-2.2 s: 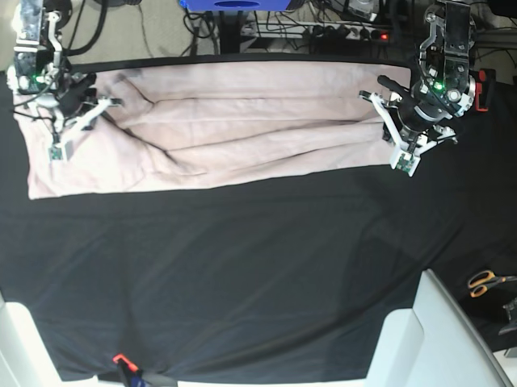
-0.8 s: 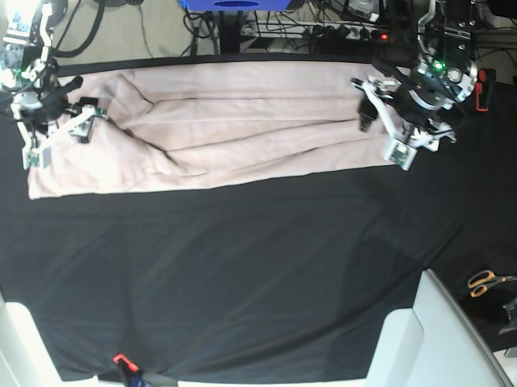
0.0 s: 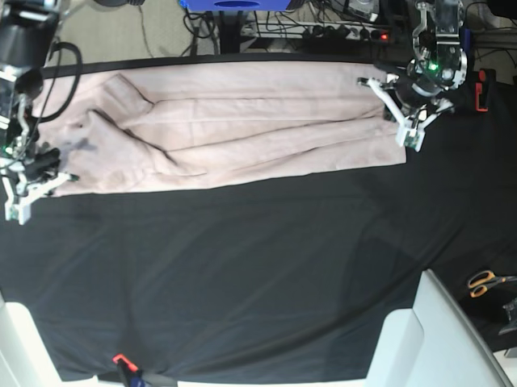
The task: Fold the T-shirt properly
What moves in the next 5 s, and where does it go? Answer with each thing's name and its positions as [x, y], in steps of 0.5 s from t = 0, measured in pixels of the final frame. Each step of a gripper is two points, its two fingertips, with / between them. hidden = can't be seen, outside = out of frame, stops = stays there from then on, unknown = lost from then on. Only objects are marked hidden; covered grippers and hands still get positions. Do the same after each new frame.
pale pink T-shirt: [206, 127] [206, 127] [206, 127] [206, 127] [206, 127] [206, 126] [205, 126] [178, 128] [156, 129] [153, 129] [150, 129]
robot's left gripper: [386, 120]/[386, 120] [387, 124]/[387, 124] [461, 128]/[447, 128] [450, 113]/[419, 121] [413, 127]/[380, 131] [382, 123]/[379, 123] [383, 135]/[379, 134] [286, 135]/[281, 133] [221, 148]/[217, 146] [195, 156]/[191, 154] [178, 154]/[174, 152]
robot's right gripper: [51, 196]/[50, 196] [43, 195]/[42, 195] [68, 167]/[67, 166] [70, 153]/[69, 153] [72, 150]/[71, 150] [71, 148]/[70, 148] [72, 144]/[71, 144] stops

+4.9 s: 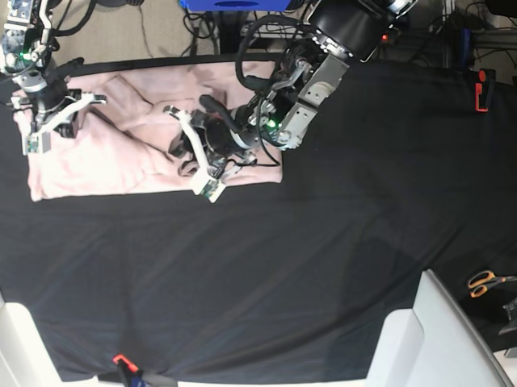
robot's left gripper: [178, 153]/[174, 151] [173, 153]/[169, 151] [141, 158]/[120, 142] [272, 176]/[272, 176] [424, 112]/[424, 112] [421, 113]/[421, 113] [421, 113]/[421, 113] [421, 106]/[421, 106] stops
robot's right gripper: [72, 140]/[71, 140] [72, 141]/[71, 141] [72, 141]/[71, 141] [121, 151]/[120, 151] [180, 124]/[147, 126] [171, 111]/[150, 112] [152, 113]/[131, 113] [145, 100]/[143, 100] [148, 96]/[146, 96] [84, 149]/[49, 147] [3, 156]/outside

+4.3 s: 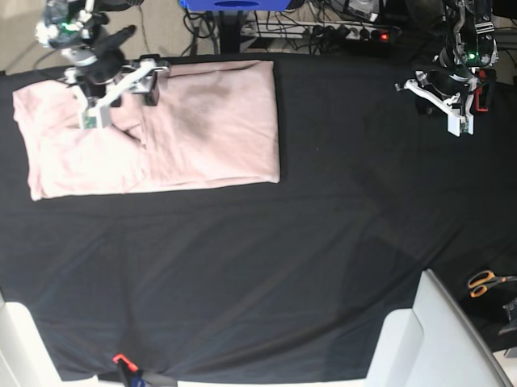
pale pink T-shirt: [150, 129] [150, 129] [150, 129] [151, 129] [152, 129] [154, 128] [163, 126] [181, 127] [195, 127] [205, 126] [208, 127]
robot's left gripper: [421, 111]/[421, 111] [422, 111]/[421, 111] [421, 108]/[421, 108] [421, 108]/[421, 108] [420, 108]/[419, 108] [418, 103]/[417, 103] stops
robot's right gripper: [149, 109]/[117, 109] [4, 164]/outside [8, 154]/outside [43, 154]/[27, 136] [60, 147]/[47, 138] [59, 138]/[58, 137] [77, 123]/[75, 124] [140, 144]/[136, 146] [185, 149]/[181, 151] [219, 141]/[215, 142] [230, 138]/[227, 139]

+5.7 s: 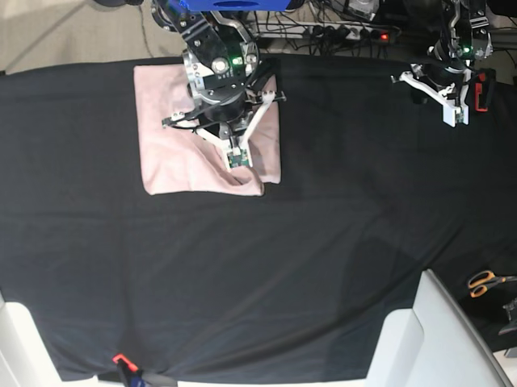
robot's left gripper: [417, 101]/[417, 101] [417, 100]/[417, 100] [417, 104]/[417, 104] [418, 106]/[418, 106] [414, 107]/[414, 107] [387, 117]/[387, 117] [438, 98]/[438, 98] [355, 103]/[355, 103] [324, 115]/[289, 106] [270, 127]/[239, 119] [241, 127]/[223, 122]
robot's right gripper: [234, 143]/[230, 144] [248, 138]/[226, 142] [293, 148]/[257, 160] [212, 131]/[211, 131] [227, 98]/[226, 98] [242, 107]/[242, 107] [254, 99]/[234, 107] [214, 125]/[192, 130] [130, 133]/[109, 132] stops

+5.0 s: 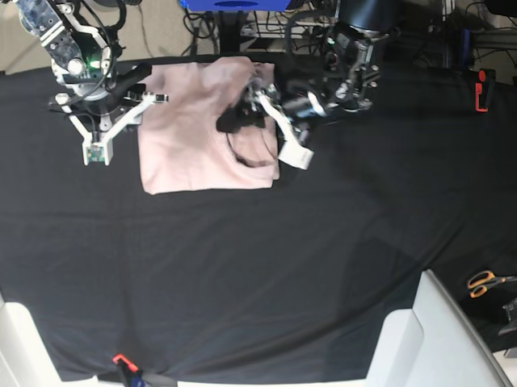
pale pink T-shirt: [208, 127] [232, 114] [255, 129] [242, 143] [229, 158] [225, 157] [221, 155] [220, 158] [221, 162] stops
robot's left gripper: [241, 127]/[223, 122] [261, 123]/[257, 121] [278, 146]/[276, 141] [248, 173]/[249, 168] [230, 191]/[232, 186] [213, 183]/[215, 177] [216, 183]/[217, 178] [215, 198]/[220, 177] [204, 267]/[218, 213] [281, 221]/[281, 221] [313, 213]/[313, 212]
robot's right gripper: [130, 133]/[109, 132] [124, 133]/[103, 132] [128, 131]/[107, 130] [131, 130]/[111, 129] [129, 133]/[108, 131] [115, 141]/[95, 138] [113, 139]/[93, 136] [115, 138]/[95, 135] [121, 135]/[101, 132] [124, 134]/[104, 131] [122, 130]/[102, 127]

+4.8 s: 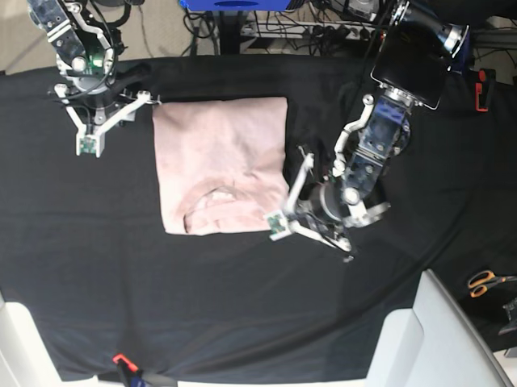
robot's left gripper: [306, 213]/[306, 212] [313, 215]/[297, 197] [296, 223]/[274, 204] [284, 209]/[262, 196] [270, 221]/[263, 217] [275, 223]/[259, 215] [296, 231]/[278, 226] [288, 220]/[264, 219] [279, 217]/[258, 219] [263, 221]/[249, 222] [253, 225]/[251, 225]

